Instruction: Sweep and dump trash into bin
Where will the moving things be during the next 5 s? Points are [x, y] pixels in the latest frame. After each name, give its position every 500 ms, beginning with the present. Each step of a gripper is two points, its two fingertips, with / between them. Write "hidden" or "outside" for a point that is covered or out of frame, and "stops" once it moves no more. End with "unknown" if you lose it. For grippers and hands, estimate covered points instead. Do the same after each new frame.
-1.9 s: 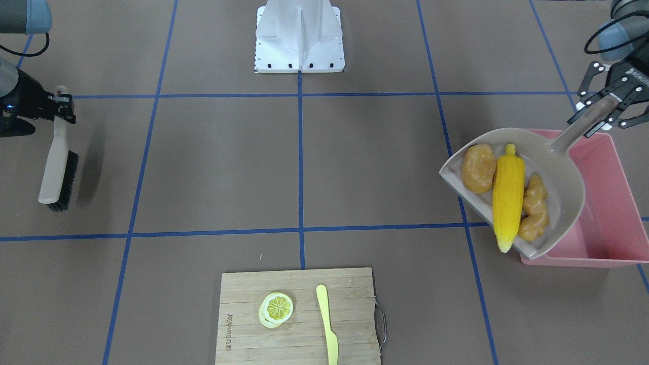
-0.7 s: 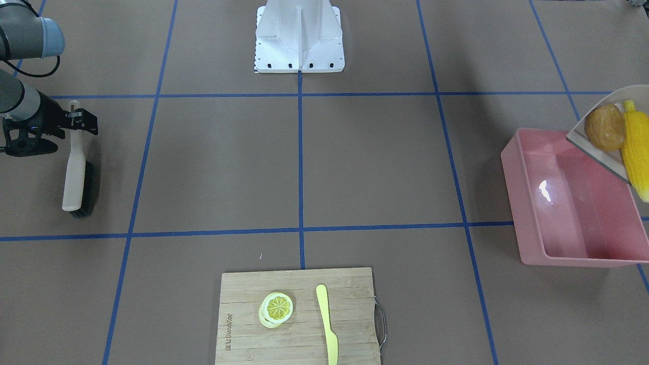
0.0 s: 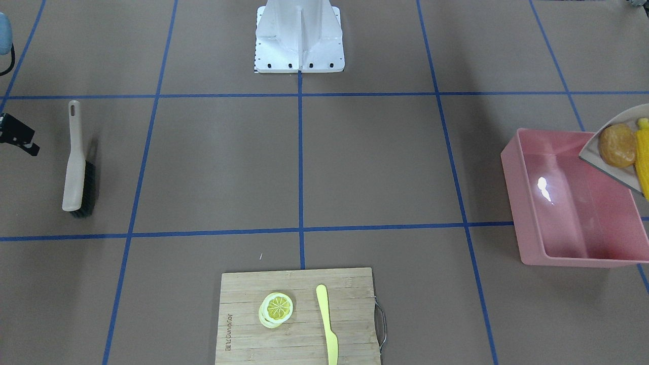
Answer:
light grey dustpan: [642, 152] [639, 155] [636, 158] [637, 152] [638, 146] [632, 141] [621, 137] [565, 137] [490, 139] [415, 140] [382, 141]
yellow corn cob: [646, 159] [615, 175] [586, 189] [571, 192] [556, 195] [550, 197] stops
brown potato: [619, 146] [587, 166] [558, 184] [548, 184] [537, 184] stops
tan ginger root: hidden hidden [623, 191] [594, 211] [565, 231] [554, 238] stops
robot's left gripper: outside outside outside outside outside outside outside outside [592, 105]/[591, 104] [485, 112]/[484, 111] [416, 118]/[416, 117]
robot's right gripper: [36, 150]/outside outside outside outside outside outside outside outside outside outside outside

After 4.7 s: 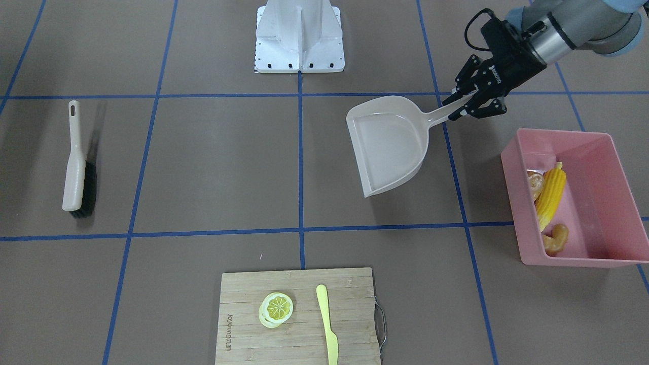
light grey dustpan: [391, 141] [377, 142] [363, 142] [349, 143] [351, 146] stops
robot's left gripper: [457, 114]/[457, 113] [408, 122]/[408, 121] [403, 124]/[403, 123] [397, 129]/[397, 129] [394, 134]/[394, 132] [399, 146]/[397, 128] [436, 169]/[425, 138] [498, 177]/[468, 151] [612, 169]/[569, 162] outside/[642, 143] outside/[645, 122]

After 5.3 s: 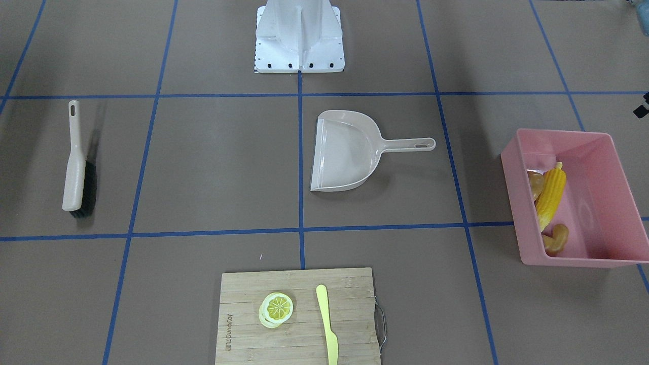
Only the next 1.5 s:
robot's left gripper: outside/[636, 113] outside/[636, 105] outside/[648, 103] outside

